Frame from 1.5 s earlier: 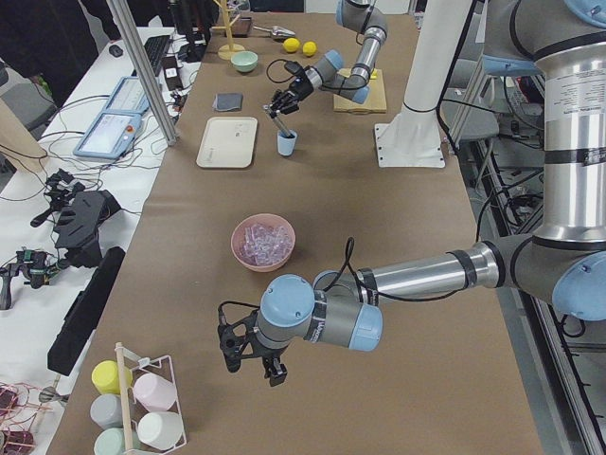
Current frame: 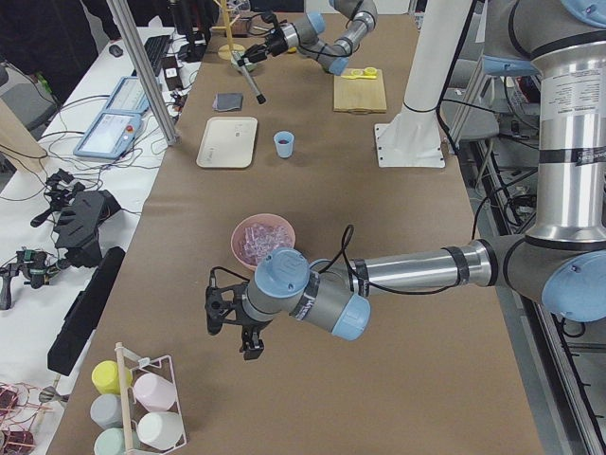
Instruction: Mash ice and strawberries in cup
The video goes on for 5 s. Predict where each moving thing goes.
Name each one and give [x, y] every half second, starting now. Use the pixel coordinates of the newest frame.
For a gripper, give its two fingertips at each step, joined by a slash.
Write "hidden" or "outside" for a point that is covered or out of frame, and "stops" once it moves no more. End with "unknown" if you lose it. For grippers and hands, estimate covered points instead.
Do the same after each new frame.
metal muddler with black tip: [250, 80] [251, 52] [264, 55] [278, 62] [290, 67] [290, 69] [288, 70] [286, 72] stops
robot's left gripper: [238, 339]/[237, 302] [229, 302]/[237, 269] [224, 297]/[236, 266] [221, 285]/[235, 256] [216, 275]/[232, 248] [215, 270]/[230, 244] [215, 269]/[231, 243] [215, 270]/[231, 244] [215, 269]/[231, 243] [216, 270]/[232, 244] [215, 275]/[231, 248]
robot's right gripper: [231, 55]/[231, 53] [233, 39]/[234, 36] [258, 46]/[259, 44] [273, 60]/[273, 57] [279, 71]/[279, 68] [278, 72]/[279, 68] [276, 72]/[276, 69] [273, 73]/[274, 70] [270, 72]/[272, 61] [275, 40]/[277, 30] [294, 8]/outside

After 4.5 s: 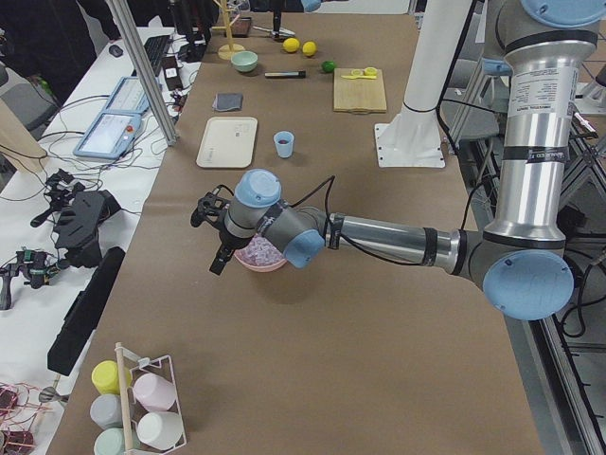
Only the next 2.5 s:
robot's left gripper: [216, 270]/[232, 244] [215, 275]/[231, 249] [209, 294]/[224, 267] [216, 299]/[230, 269] [228, 323]/[242, 289] [237, 331]/[250, 295]
robot's right gripper: [276, 39]/[277, 29] [295, 7]/outside [304, 3]/outside [311, 6]/outside stops

